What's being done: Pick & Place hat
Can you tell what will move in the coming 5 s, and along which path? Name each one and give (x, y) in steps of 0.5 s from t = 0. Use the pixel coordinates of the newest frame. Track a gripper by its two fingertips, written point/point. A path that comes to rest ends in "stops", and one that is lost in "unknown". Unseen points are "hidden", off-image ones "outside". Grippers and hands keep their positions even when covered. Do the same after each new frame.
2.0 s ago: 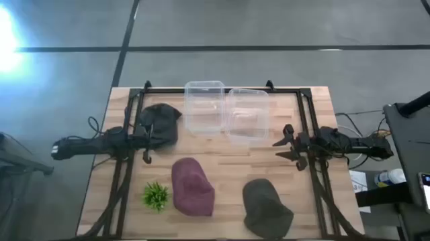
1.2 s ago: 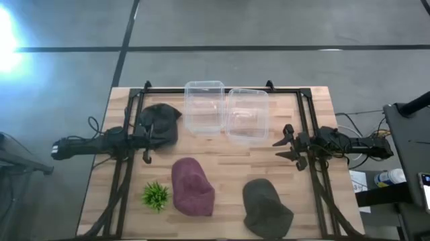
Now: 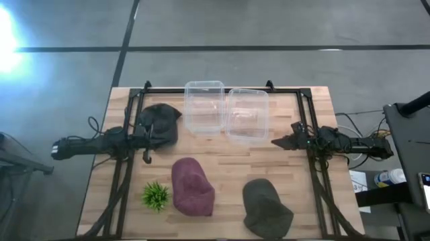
dark gray cap: (267, 208) (267, 208) (267, 208) (267, 211) (269, 217) (261, 207) (259, 110) (253, 114) (247, 117) stops
robot's left gripper: (170, 140)/(170, 140) (170, 140)/(170, 140) (170, 140)/(170, 140) (170, 140)/(170, 140) (170, 140)/(170, 140) (170, 140)/(170, 140) (170, 140)/(170, 140) (170, 140)/(170, 140) (170, 140)/(170, 140) (163, 133)/(163, 133) (155, 113)/(155, 113)
robot's right gripper: (275, 141)/(272, 141) (272, 169)/(272, 168) (259, 178)/(260, 174) (257, 190)/(256, 186) (262, 195)/(261, 193) (266, 184)/(266, 184) (272, 104)/(272, 104) (264, 114)/(264, 114) (244, 110)/(248, 107) (237, 101)/(244, 96) (238, 102)/(245, 98)

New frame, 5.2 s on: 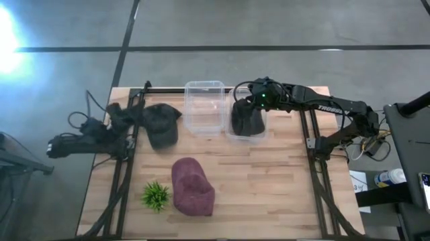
robot's left gripper: (148, 102)/(148, 102) (169, 129)/(171, 132) (164, 158)/(166, 161) (163, 150)/(165, 153) (161, 148)/(163, 151) (158, 141)/(160, 144) (159, 133)/(161, 136) (158, 133)/(160, 136) (156, 130)/(158, 132) (159, 127)/(160, 127) (164, 135)/(164, 135)
robot's right gripper: (239, 103)/(246, 99) (243, 107)/(250, 102) (244, 108)/(250, 102) (244, 109)/(251, 103) (246, 113)/(252, 107) (246, 112)/(253, 106) (246, 112)/(253, 106) (247, 113)/(252, 107) (247, 115)/(252, 107) (247, 113)/(252, 105) (246, 115)/(251, 109)

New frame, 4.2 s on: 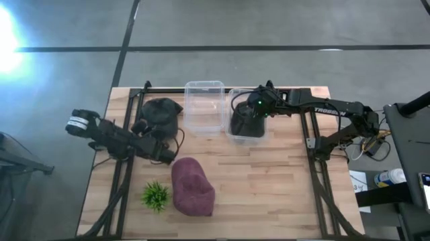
black cap: (161, 119) (161, 119) (161, 119) (162, 119) (162, 118) (163, 117) (163, 115) (163, 114) (163, 112) (167, 102) (184, 74)
robot's left gripper: (155, 128)/(157, 130) (161, 129)/(161, 129) (163, 135)/(164, 136) (165, 144)/(170, 147) (166, 139)/(169, 143) (165, 136)/(168, 141) (165, 133)/(167, 138) (166, 125)/(168, 130) (167, 126)/(167, 127) (161, 116)/(162, 116) (165, 86)/(166, 87)
robot's right gripper: (247, 115)/(251, 107) (247, 114)/(252, 107) (246, 115)/(251, 109) (247, 117)/(253, 112) stops

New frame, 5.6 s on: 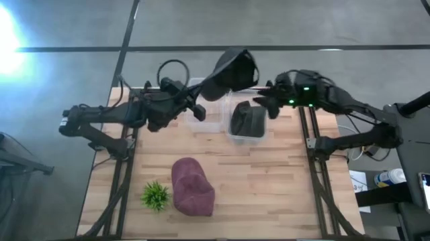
black cap: (231, 73) (237, 103) (246, 106) (246, 110) (246, 113) (247, 115) (248, 117) stops
robot's left gripper: (198, 83)/(198, 83) (219, 105)/(219, 106) (231, 104)/(231, 104) (231, 103)/(231, 104) (232, 106)/(234, 109) (237, 112)/(239, 115) (223, 94)/(226, 97) (220, 99)/(223, 102) (211, 103)/(213, 106) (192, 145)/(193, 148) (175, 168)/(176, 171)
robot's right gripper: (254, 98)/(257, 93) (257, 101)/(260, 91) (254, 106)/(255, 95) (249, 105)/(249, 101) (242, 108)/(242, 108) (248, 105)/(248, 103) (255, 115)/(254, 114) (257, 117)/(256, 111) (267, 120)/(265, 110) (269, 133)/(272, 125) (269, 156)/(273, 148)

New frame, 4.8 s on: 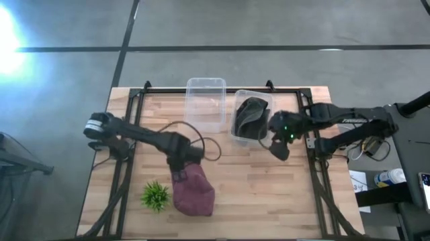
maroon cap: (192, 188) (203, 191) (213, 190) (218, 188) (203, 175) (201, 167) (206, 174) (208, 167) (208, 140) (208, 113) (209, 99)
robot's left gripper: (178, 164)/(179, 168) (189, 173)/(190, 176) (220, 165)/(221, 168) (211, 196)/(212, 199) (198, 158)/(201, 161) (202, 154)/(205, 157) (213, 174)/(215, 176) (218, 175)/(220, 177) (213, 159)/(216, 161) (173, 123)/(176, 125) (181, 129)/(184, 131)
robot's right gripper: (269, 149)/(272, 141) (269, 170)/(274, 162) (257, 186)/(260, 178) (236, 193)/(240, 187) (237, 195)/(240, 187) (240, 170)/(246, 166) (235, 172)/(241, 169) (223, 180)/(227, 177) (226, 171)/(226, 171) (234, 109)/(234, 109) (215, 104)/(215, 103)

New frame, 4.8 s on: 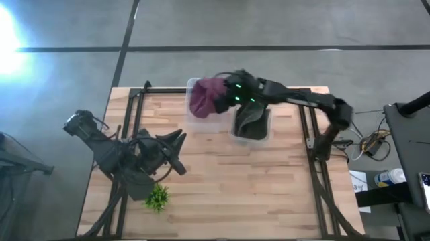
maroon cap: (208, 97) (210, 101) (212, 104) stops
robot's left gripper: (179, 128)/(182, 130) (186, 132)/(189, 134) (192, 125)/(193, 127) (187, 119)/(188, 120) (174, 130)/(174, 131) (169, 135)/(169, 136) (168, 137)/(168, 138) (169, 138)/(169, 139) (172, 142)/(172, 143) (170, 139)/(169, 140) (169, 138)/(169, 139)
robot's right gripper: (216, 101)/(216, 101) (209, 100)/(213, 97) (238, 114)/(240, 106) (270, 126)/(268, 118) (269, 130)/(268, 124) (266, 134)/(265, 127) (265, 135)/(264, 129) (271, 146)/(268, 137) (272, 145)/(269, 137) (275, 143)/(272, 135) (288, 136)/(284, 127)

